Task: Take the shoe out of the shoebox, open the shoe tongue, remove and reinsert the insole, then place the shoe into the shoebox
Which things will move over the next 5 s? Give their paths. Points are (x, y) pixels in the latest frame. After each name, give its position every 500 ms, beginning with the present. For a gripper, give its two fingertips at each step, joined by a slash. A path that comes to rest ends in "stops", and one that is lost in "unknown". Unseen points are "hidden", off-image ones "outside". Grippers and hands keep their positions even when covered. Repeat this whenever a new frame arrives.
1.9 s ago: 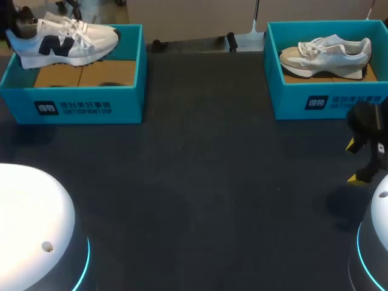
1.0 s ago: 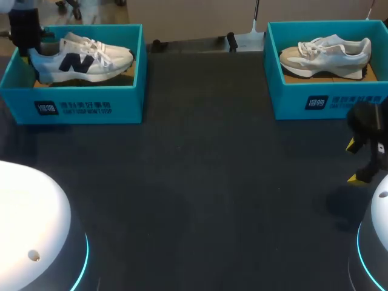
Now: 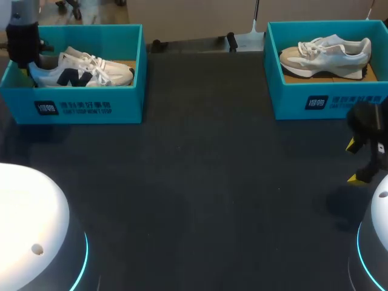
white sneaker with black logo: (81, 73) (81, 77) (81, 80) (82, 84) stops
robot's left gripper: (34, 75)/(29, 74) (34, 82)/(29, 82) (36, 88)/(31, 87) (43, 89)/(34, 89) (53, 83)/(25, 83) (50, 67)/(20, 68) (35, 62)/(3, 63) (32, 65)/outside stops
robot's right gripper: (352, 182)/(350, 154) (352, 182)/(350, 154) (352, 182)/(350, 154) (352, 182)/(350, 154) (352, 182)/(350, 154) (352, 182)/(350, 154) (352, 182)/(350, 154) (352, 179)/(352, 151) (344, 138)/(358, 116) (341, 132)/(356, 111) (352, 110)/(372, 95)

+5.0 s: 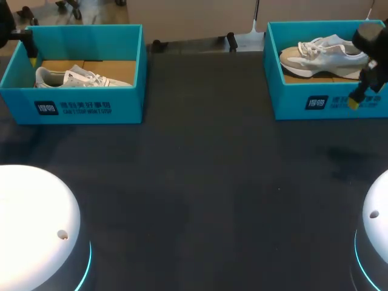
robot's right gripper: (352, 110)/(372, 95) (349, 100)/(370, 88) (350, 99)/(374, 89) (349, 85)/(378, 81) (347, 82)/(377, 78) (340, 67)/(370, 65) (339, 57)/(369, 57) (341, 42)/(371, 41) (342, 37)/(371, 34) (349, 38)/(376, 35) (351, 38)/(378, 35)

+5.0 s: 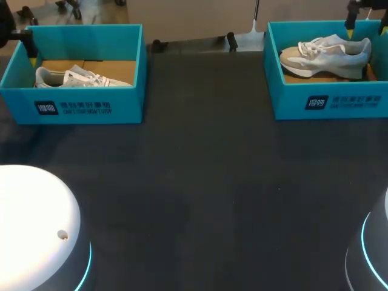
white and beige sneaker: (327, 58) (327, 58) (327, 58) (327, 58) (327, 58) (327, 58) (326, 57) (323, 57) (322, 57) (321, 56) (325, 49)
robot's right gripper: (351, 38)/(378, 35) (352, 40)/(379, 36) (352, 44)/(380, 41) (356, 48)/(377, 45) (354, 52)/(379, 50) (351, 58)/(376, 56) (350, 60)/(372, 59) (352, 61)/(369, 60) (349, 63)/(371, 61) (357, 63)/(365, 62) (362, 58)/(367, 57)

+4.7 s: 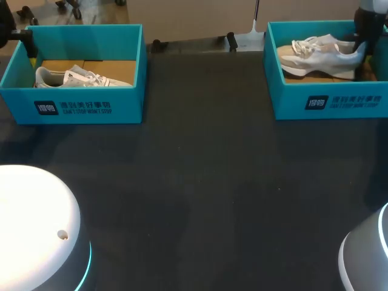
white and beige sneaker: (321, 56) (328, 43) (332, 21) (339, 10) (336, 13) (315, 30) (291, 46) (282, 56) (275, 76) (259, 106) (241, 129)
robot's right gripper: (358, 62)/(363, 62) (368, 50)/(373, 50) (376, 26)/(381, 25) outside outside (373, 33)/(380, 32) (344, 55)/(351, 54) (342, 55)/(349, 55) (332, 81)/(339, 81) (324, 100)/(331, 100) (299, 129)/(305, 129)

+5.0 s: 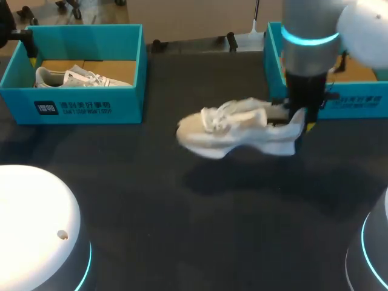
white and beige sneaker: (241, 129) (227, 143) (201, 167) (183, 182) (179, 191) (176, 197) stops
robot's right gripper: (299, 129)/(305, 129) (281, 149)/(287, 148) (266, 168)/(272, 167) (241, 185)/(247, 184) (239, 191)/(245, 190) (234, 196)/(240, 196) (234, 198)/(239, 198) (222, 197)/(239, 196) (214, 183)/(248, 180) (230, 178)/(258, 165) (256, 180)/(270, 158)

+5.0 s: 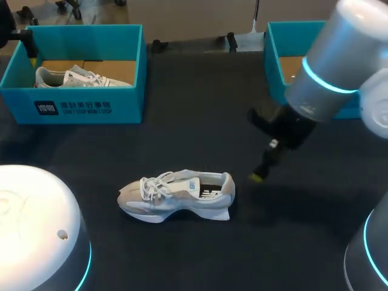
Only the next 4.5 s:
robot's right gripper: (256, 180)/(270, 158) (275, 185)/(279, 160) (289, 198)/(286, 172) (292, 197)/(290, 171) (291, 203)/(290, 176) (278, 204)/(278, 177) (272, 208)/(272, 181) (252, 213)/(252, 185) (245, 213)/(245, 185) (234, 211)/(234, 183)

